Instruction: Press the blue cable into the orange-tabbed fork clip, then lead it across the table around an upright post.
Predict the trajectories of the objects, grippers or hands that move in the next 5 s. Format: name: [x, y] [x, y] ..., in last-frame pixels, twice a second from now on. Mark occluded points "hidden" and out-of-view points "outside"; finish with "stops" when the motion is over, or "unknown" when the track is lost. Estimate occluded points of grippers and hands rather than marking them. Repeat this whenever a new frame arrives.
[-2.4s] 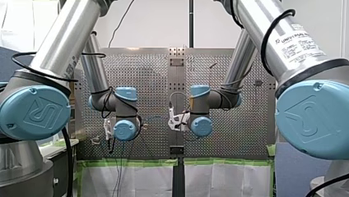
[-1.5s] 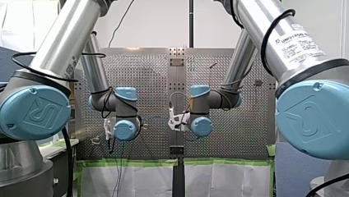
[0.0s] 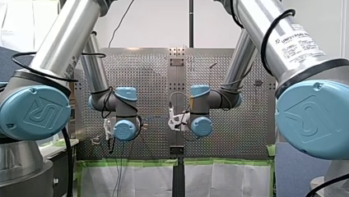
robot's left gripper: [137, 120] [137, 120] [137, 120] [137, 120] [137, 120] [137, 120] [137, 120] [137, 122] [133, 129] [132, 130] [135, 113]
robot's right gripper: [187, 116] [187, 116] [187, 116] [187, 116] [187, 116] [187, 116] [187, 127] [187, 132] [187, 132] [189, 127] [189, 110]

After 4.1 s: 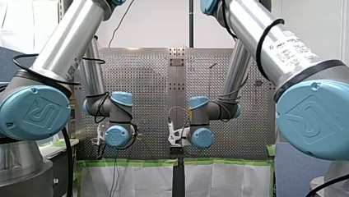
robot's left gripper: [133, 129] [132, 127] [134, 113] [133, 120] [125, 134] [122, 132] [124, 139] [122, 139] [124, 136] stops
robot's right gripper: [187, 132] [190, 121] [189, 112] [186, 123] [186, 129] [186, 132] [187, 135] [187, 134] [189, 133] [195, 133] [196, 133]

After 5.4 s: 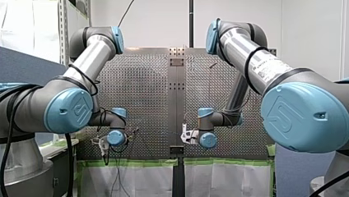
robot's left gripper: [125, 140] [124, 140] [125, 138] [128, 135] [129, 135] [130, 134] [131, 134] [133, 129] [137, 125] [141, 130] [142, 133]

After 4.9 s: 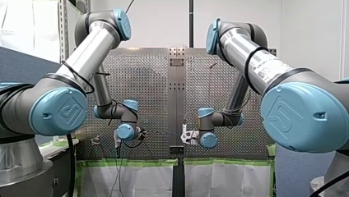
blue cable: [132, 152] [133, 152] [133, 152] [133, 152] [133, 152] [134, 150] [136, 147] [137, 143] [138, 141] [139, 139] [139, 137]
robot's left gripper: [142, 134] [143, 131] [143, 130] [142, 131] [143, 130] [147, 127] [151, 126] [157, 116] [160, 112] [161, 99] [164, 93]
robot's right gripper: [196, 135] [196, 135] [196, 135] [196, 135] [196, 135] [198, 128] [197, 113] [197, 106] [197, 98] [197, 89] [196, 80]

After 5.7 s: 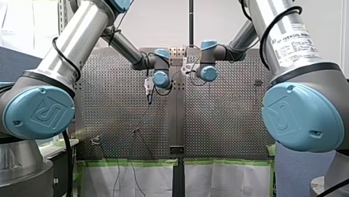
blue cable: [140, 134] [141, 132] [142, 130] [145, 129] [150, 127] [153, 127] [153, 127] [150, 127] [147, 127] [147, 128] [141, 131]
robot's left gripper: [169, 84] [172, 77] [174, 71] [175, 65] [177, 59] [178, 59] [177, 61] [173, 64] [165, 55] [158, 52] [151, 63]
robot's right gripper: [195, 69] [197, 63] [200, 56] [205, 54] [210, 50] [211, 50] [211, 50] [205, 55] [199, 65] [196, 70] [194, 79]

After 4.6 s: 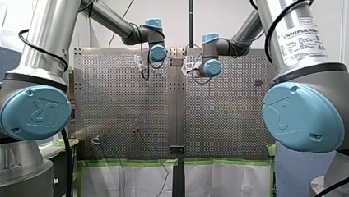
blue cable: [147, 128] [140, 132] [138, 136] [135, 140] [130, 143] [128, 148] [128, 151] stops
robot's left gripper: [157, 54] [149, 65] [145, 74] [141, 97] [129, 111] [123, 130] [125, 144] [133, 138] [129, 135] [122, 132] [122, 132]
robot's right gripper: [196, 71] [194, 81] [193, 91] [189, 95] [185, 107] [184, 115] [185, 119] [187, 125] [190, 128] [191, 133] [193, 137]

